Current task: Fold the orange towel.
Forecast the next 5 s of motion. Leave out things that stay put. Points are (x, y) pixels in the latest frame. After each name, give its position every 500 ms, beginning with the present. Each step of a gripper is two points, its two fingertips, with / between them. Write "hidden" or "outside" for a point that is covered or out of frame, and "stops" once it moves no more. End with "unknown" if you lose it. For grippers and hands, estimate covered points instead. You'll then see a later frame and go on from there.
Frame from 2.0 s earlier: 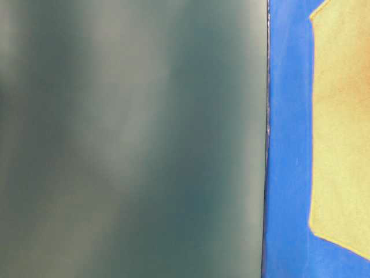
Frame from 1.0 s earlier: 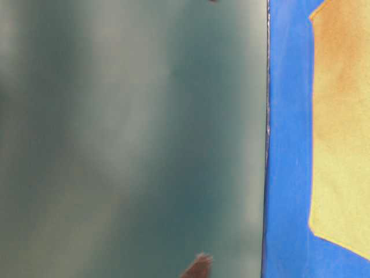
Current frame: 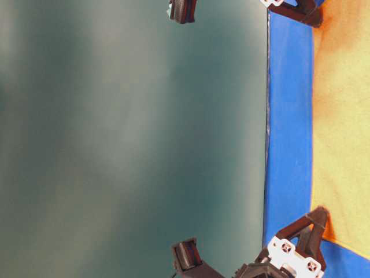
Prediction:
orange towel: (342, 125) (342, 125) (330, 130) (325, 127) (341, 89) (358, 49) (368, 23) (368, 23) (368, 23) hidden hidden
left gripper: (321, 207)/(327, 213) (316, 210)/(320, 213) (282, 213)/(285, 217) (276, 213)/(280, 216) outside outside outside (364, 253)/(369, 261) (340, 248)/(358, 262) (346, 246)/(360, 265) (361, 248)/(365, 265)
right gripper: (317, 26)/(321, 23) (315, 24)/(319, 21) (288, 26)/(292, 23) (285, 16)/(289, 12) outside outside outside outside outside outside outside

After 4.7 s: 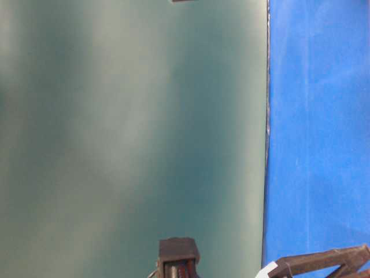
orange towel: hidden hidden hidden (344, 153) (313, 145) (294, 113) (304, 80) (312, 45) (309, 17) (321, 66) (332, 101)
left gripper: (367, 247)/(369, 266) (357, 249)/(360, 263) (347, 251)/(351, 260) (316, 251)/(320, 257) (252, 247)/(256, 254) (227, 192)/(233, 198) (246, 96)/(253, 103) (261, 32)/(270, 36) (276, 13)/(284, 14) (334, 87)/(337, 92) (369, 139)/(369, 156)
right gripper: outside outside outside outside outside (218, 27)/(221, 23) (204, 58)/(208, 54) outside outside outside (248, 126)/(252, 122)

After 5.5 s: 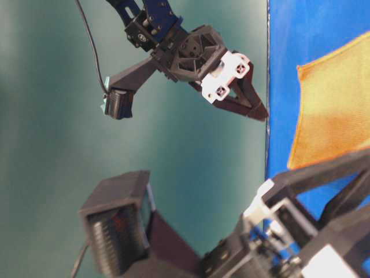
orange towel: (337, 113) (337, 113) (337, 113) (337, 113) (337, 113) (337, 113) (337, 113) (338, 112) (331, 109) (318, 103) (311, 100)
left gripper: (369, 152)/(369, 194) (307, 238)/(341, 277) outside outside outside (254, 164)/(258, 168) (296, 153)/(301, 156) (307, 154)/(311, 157) (290, 154)/(295, 157) (263, 152)/(267, 156) (251, 150)/(255, 154)
right gripper: (264, 120)/(268, 116) (217, 70)/(221, 67) outside outside outside (242, 39)/(247, 36) (292, 68)/(296, 64) (311, 73)/(314, 69) (297, 68)/(301, 64) (268, 63)/(272, 59) (257, 53)/(261, 49)

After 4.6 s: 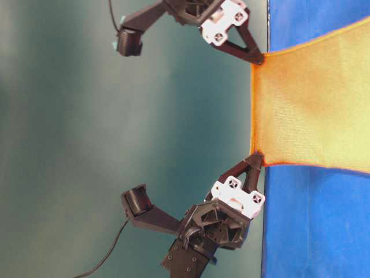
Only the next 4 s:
orange towel: (315, 101) (311, 100) (321, 95) (343, 95) (354, 94) stops
left gripper: (258, 152)/(262, 156) (249, 149)/(254, 154) (288, 162)/(294, 167) (346, 179)/(348, 185) (369, 180)/(369, 204) (294, 202)/(308, 234) outside outside outside
right gripper: (260, 64)/(263, 60) (257, 51)/(261, 47) (282, 23)/(287, 18) (344, 19)/(346, 14) (366, 9)/(369, 5) outside outside outside outside

